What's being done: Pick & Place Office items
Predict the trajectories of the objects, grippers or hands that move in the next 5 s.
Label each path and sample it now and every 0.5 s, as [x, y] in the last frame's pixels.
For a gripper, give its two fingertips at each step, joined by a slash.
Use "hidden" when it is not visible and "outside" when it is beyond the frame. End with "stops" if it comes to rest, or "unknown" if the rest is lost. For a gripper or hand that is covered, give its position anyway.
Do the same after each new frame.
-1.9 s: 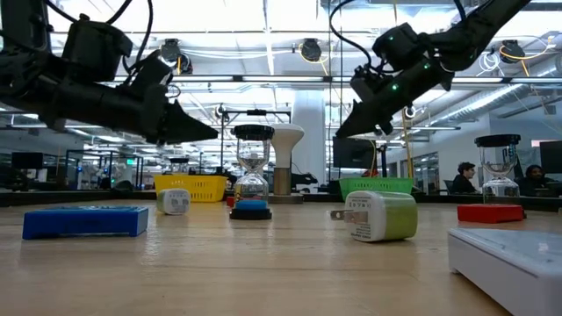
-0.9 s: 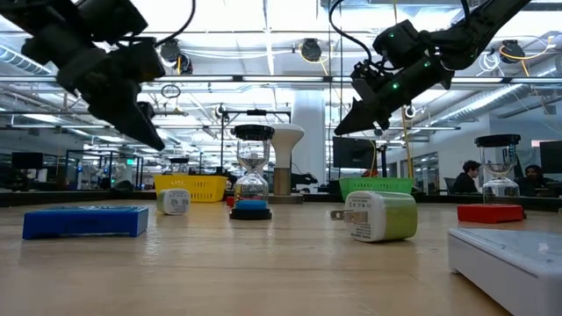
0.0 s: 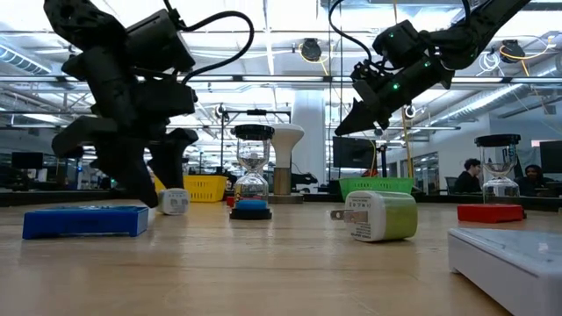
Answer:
green and white USB charger: [172, 202] [174, 202] [202, 164] [243, 131] [277, 125] [288, 128] [289, 131] [290, 134] [313, 152] [347, 175] [378, 194]
robot's left gripper: [180, 199]/[154, 206] [172, 200]/[158, 202] [179, 191]/[171, 190] [240, 123]/[240, 119] [282, 134]/[284, 130] [284, 138]/[286, 133] [284, 137]/[286, 133] [284, 135]/[286, 130] [275, 145]/[279, 136] [245, 158]/[247, 154] [247, 153]/[247, 151]
robot's right gripper: [335, 131]/[335, 131] [335, 131]/[335, 131] [336, 132]/[336, 132] [323, 121]/[323, 122] [302, 103]/[302, 112] [289, 117]/[292, 125] [284, 121]/[285, 126] [285, 121]/[286, 126] [298, 139]/[300, 143] [359, 182]/[365, 183] [373, 190]/[382, 190]

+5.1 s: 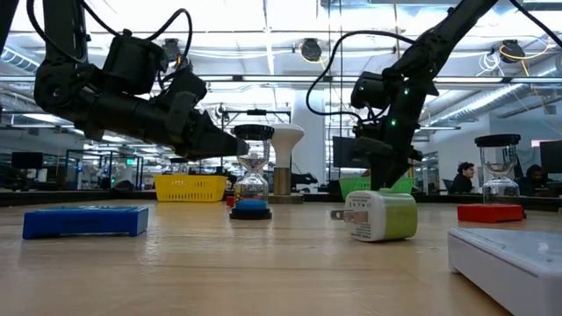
green and white USB charger: [384, 197] [384, 197] [384, 197] hidden hidden hidden hidden [380, 173] hidden hidden hidden
robot's left gripper: [247, 151]/[248, 149] [221, 140]/[221, 140] stops
robot's right gripper: [374, 190]/[384, 190] [378, 182]/[387, 182] [383, 183]/[381, 179] [382, 190]/[380, 187] [383, 187]/[381, 183] [385, 198]/[384, 195] [377, 183]/[379, 182] [372, 161]/[380, 162] [373, 187]/[380, 187] [369, 187]/[380, 188] [366, 172]/[373, 173]

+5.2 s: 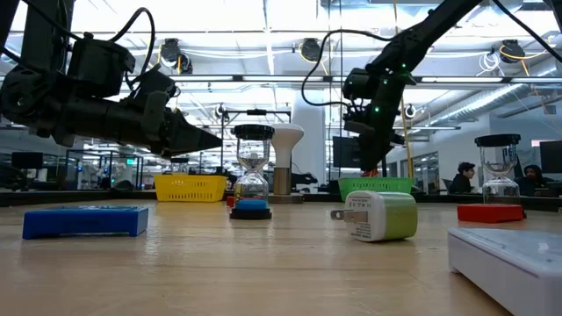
robot's left gripper: [222, 143]/[222, 143] [222, 143]/[222, 143] [222, 144]/[222, 143] [222, 144]/[222, 143] [222, 144]/[222, 143] [222, 146]/[222, 146] [225, 143]/[226, 142] [218, 84]/[218, 83] [211, 75]/[211, 73] [243, 92]/[252, 79] [245, 111]/[268, 94]
robot's right gripper: [363, 169]/[367, 169] [378, 174]/[380, 174] [380, 184]/[380, 184] [371, 183]/[372, 183] [382, 188]/[383, 187] [372, 183]/[373, 183] [368, 151]/[368, 151] [360, 127]/[360, 128] [349, 104]/[349, 104] stops

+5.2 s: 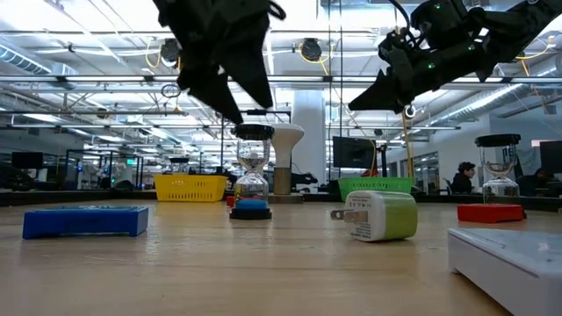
hourglass with blue sand: [252, 172] [252, 172] [238, 160] [189, 121] [165, 168] [171, 173] [172, 178] [172, 178] [173, 178] [181, 171] [205, 143]
robot's left gripper: [242, 123]/[267, 108] [242, 160]/[264, 156] [238, 146]/[250, 144] [186, 116]/[200, 115] [160, 159]/[176, 159] [166, 164]/[182, 163] [164, 163]/[186, 162] [165, 143]/[194, 139] [163, 158]/[190, 158] [172, 162]/[189, 162] [203, 121]/[220, 117]

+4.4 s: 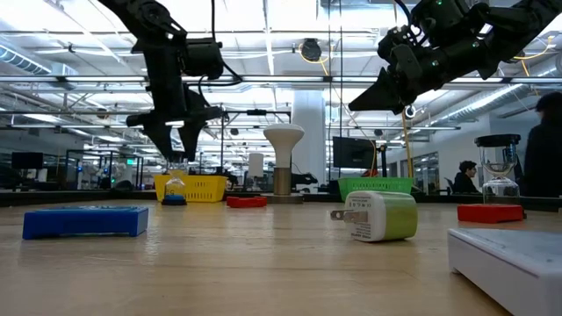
hourglass with blue sand: [176, 178] [205, 140] [207, 154] [209, 168] [210, 177] stops
robot's left gripper: [172, 162]/[190, 162] [198, 128]/[215, 125] [201, 140]/[217, 139] [205, 161]/[221, 161] [203, 161]/[221, 161] [204, 154]/[223, 154] [218, 110]/[226, 109] [220, 103]/[221, 101] [209, 119]/[208, 117] [204, 108]/[201, 106] [196, 96]/[192, 93]

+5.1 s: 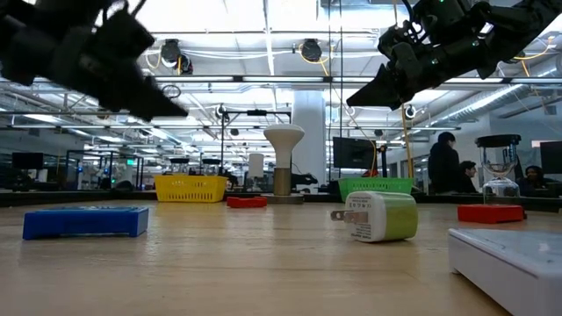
flat red box: [490, 213] [490, 213] [490, 213] [490, 213] [490, 213] [490, 213] [490, 213] [490, 213] [490, 213] [447, 196] [387, 169]
robot's left gripper: [187, 111]/[183, 109] [161, 123]/[155, 120] [179, 135]/[174, 135] [222, 138]/[218, 138] [235, 142]/[231, 141] stops
robot's right gripper: [346, 99]/[346, 99] [346, 99]/[346, 99] [346, 99]/[346, 99] [343, 91]/[343, 91] [343, 72]/[343, 72] [388, 87]/[387, 87] [416, 123]/[405, 121] [482, 184]/[446, 172] [506, 216]/[463, 204] [487, 215]/[463, 209] [307, 142]/[303, 143]

